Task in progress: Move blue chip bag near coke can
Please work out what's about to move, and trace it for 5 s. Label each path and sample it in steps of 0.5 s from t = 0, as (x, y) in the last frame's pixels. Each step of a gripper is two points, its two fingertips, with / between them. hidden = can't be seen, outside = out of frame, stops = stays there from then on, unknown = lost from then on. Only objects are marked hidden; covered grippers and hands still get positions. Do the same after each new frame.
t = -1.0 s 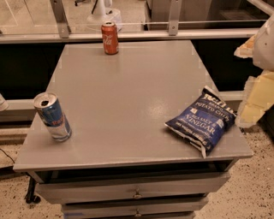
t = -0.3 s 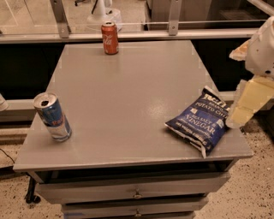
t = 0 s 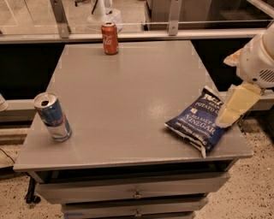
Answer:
blue chip bag: (204, 121) (204, 121) (204, 121) (204, 121) (207, 114) (211, 104) (215, 93) (221, 79) (220, 77) (203, 56) (189, 40)
robot gripper with yellow fingers: (220, 124)/(225, 61) (215, 121)/(226, 69) (212, 121)/(228, 80) (206, 119)/(217, 95) (207, 109)/(214, 96) (211, 97)/(216, 91) (214, 84)/(217, 86) (223, 69)/(225, 72) (221, 66)/(224, 69) (205, 45)/(207, 48) (192, 30)/(194, 33)

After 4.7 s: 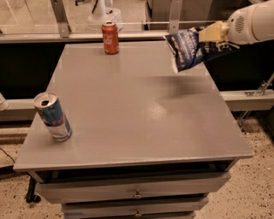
blue chip bag: (198, 48) (185, 36) (172, 31) (160, 32) (149, 35) (140, 37) (135, 40) (133, 44) (134, 49) stops
robot gripper with yellow fingers: (200, 37)/(203, 40) (187, 26)/(190, 30) (175, 22)/(178, 26) (164, 22)/(166, 26) (153, 26)/(155, 29) (143, 27)/(146, 31) (139, 30)/(141, 33) (135, 32)/(141, 37) (130, 32)/(149, 42) (126, 28)/(164, 44) (142, 31)/(178, 49)

